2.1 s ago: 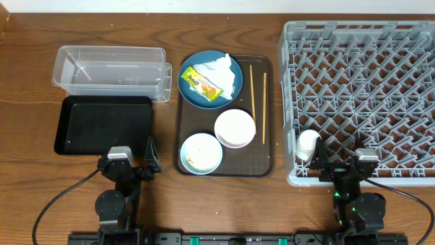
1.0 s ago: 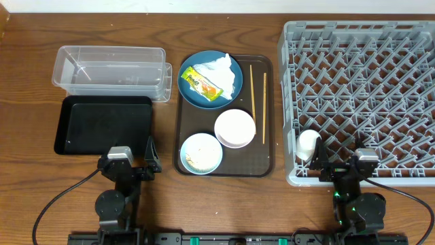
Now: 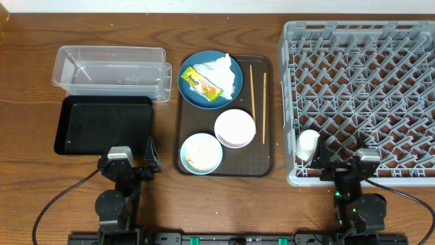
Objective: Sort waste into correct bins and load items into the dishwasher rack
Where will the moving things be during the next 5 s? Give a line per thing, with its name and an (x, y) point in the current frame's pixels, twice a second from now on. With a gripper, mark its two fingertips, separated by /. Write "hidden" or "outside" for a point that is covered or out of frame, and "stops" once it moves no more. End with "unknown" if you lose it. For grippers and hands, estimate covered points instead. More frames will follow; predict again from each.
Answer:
crumpled white napkin: (215, 76) (215, 76) (215, 76) (216, 76) (217, 76) (217, 76) (217, 76) (206, 72) (164, 65) (135, 67) hidden
yellow-green snack wrapper: (202, 84) (202, 84) (202, 84) (202, 84) (203, 86) (204, 89) (205, 92) (198, 92) (181, 97) (171, 100) (171, 100)
robot's left gripper: (119, 140)/(151, 138) (115, 132)/(149, 131) (120, 84)/(155, 85) (174, 53)/(203, 57) (198, 59)/(223, 64) (197, 71)/(220, 80) (204, 77)/(209, 79) (196, 59)/(197, 59) (135, 45)/(135, 45) (109, 73)/(131, 62) (142, 86)/(166, 81)
robot's right gripper: (321, 136)/(358, 138) (332, 127)/(373, 127) (330, 91)/(375, 86) (315, 82)/(356, 76) (306, 91)/(344, 84) stops

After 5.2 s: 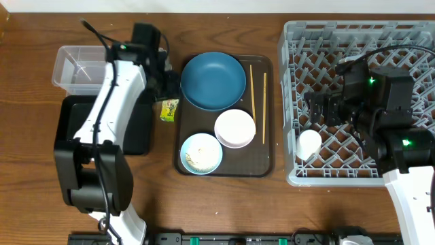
yellow-green snack wrapper: (171, 100) (171, 100) (171, 100) (171, 100) (170, 100) (170, 98) (167, 90) hidden (151, 78) hidden (139, 78)
robot's left gripper: (157, 98)/(178, 95) (164, 103)/(179, 102) (166, 102)/(180, 102) (169, 103)/(179, 103) (174, 103)/(177, 103) (174, 100)/(175, 100) (170, 88)/(171, 88) (156, 64)/(156, 64) (132, 54)/(143, 51) (136, 70)/(160, 66) (202, 108)/(224, 113)

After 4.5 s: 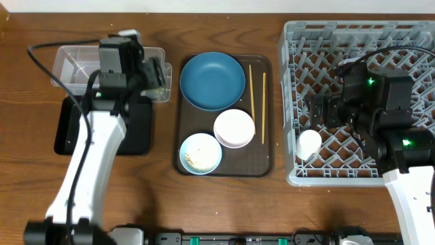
light blue bowl: (200, 154) (200, 154) (200, 154) (200, 154) (200, 154) (200, 154) (199, 154) (181, 144) (153, 127) (126, 111) (120, 106)
leftover rice: (200, 155) (200, 155) (200, 155) hidden hidden hidden (199, 156) (179, 149) (150, 138) (121, 127) (118, 127)
robot's left gripper: (136, 70)/(160, 66) (202, 108)/(224, 113) (206, 135)/(225, 140) (215, 155)/(233, 159) (211, 160)/(224, 165) (217, 164)/(224, 167) (217, 166)/(217, 166) (209, 144)/(209, 145) (155, 109)/(156, 109) (118, 99)/(118, 99) (110, 94)/(109, 94)

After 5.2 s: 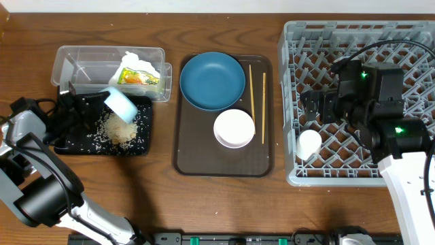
light blue bowl: (120, 105) (114, 105) (97, 97) (114, 97) (154, 101) (185, 133) (201, 152) stops
pale pink bowl: (235, 129) (235, 129) (235, 129) (235, 129) (235, 129) (235, 129) (235, 129) (235, 128) (235, 128) (235, 127) (242, 115)
robot's left gripper: (109, 94)/(109, 93) (99, 95)/(99, 94) (83, 86)/(83, 85) (83, 85)/(83, 85) (160, 93)/(160, 93) (216, 139)/(216, 139) (216, 153)/(223, 154) (198, 124)/(213, 123) (149, 96)/(173, 90) (145, 96)/(174, 89) (144, 96)/(175, 89)
robot's right gripper: (301, 96)/(337, 92) (301, 96)/(337, 92) (301, 98)/(337, 93) (301, 98)/(337, 93) (301, 97)/(337, 93) (301, 97)/(337, 93) (298, 98)/(332, 93) (277, 89)/(303, 89) (250, 110)/(269, 111) (250, 123)/(258, 124) (255, 127)/(255, 127)

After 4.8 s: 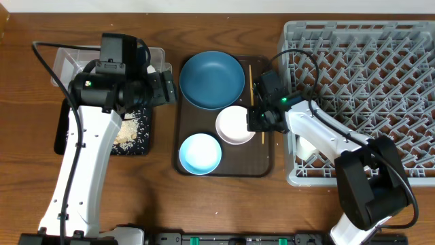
light blue bowl: (200, 154) (200, 154) (200, 154) (200, 154) (200, 154) (200, 154) (200, 154) (203, 151) (214, 136) (226, 121) (272, 87)
pale pink bowl: (236, 125) (251, 100) (318, 46) (335, 44) (319, 54) hidden hidden (304, 73) stops
robot's right gripper: (254, 124)/(254, 124) (265, 107)/(265, 107) (349, 44)/(349, 44) (346, 41)/(346, 41) (327, 52)/(327, 52) (302, 59)/(328, 44) (278, 63)/(315, 53) (217, 114)/(238, 111) (216, 146)/(225, 144) (229, 139)/(229, 139) (341, 86)/(341, 86)

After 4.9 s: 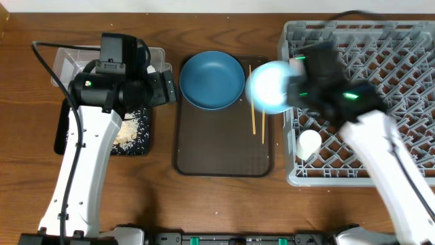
light blue bowl: (272, 87) hidden (336, 95) (329, 102) (321, 110) hidden hidden (336, 94) (334, 96) (333, 95) (351, 77)
robot's right gripper: (307, 87)/(307, 87) (365, 95)/(365, 95) (351, 96)/(351, 96) (349, 95)/(349, 95) (314, 109)/(328, 97) (313, 103)/(338, 87) (302, 96)/(333, 80) (285, 94)/(316, 82) (342, 74)/(369, 83) (350, 101)/(356, 104) (356, 98)/(356, 98)

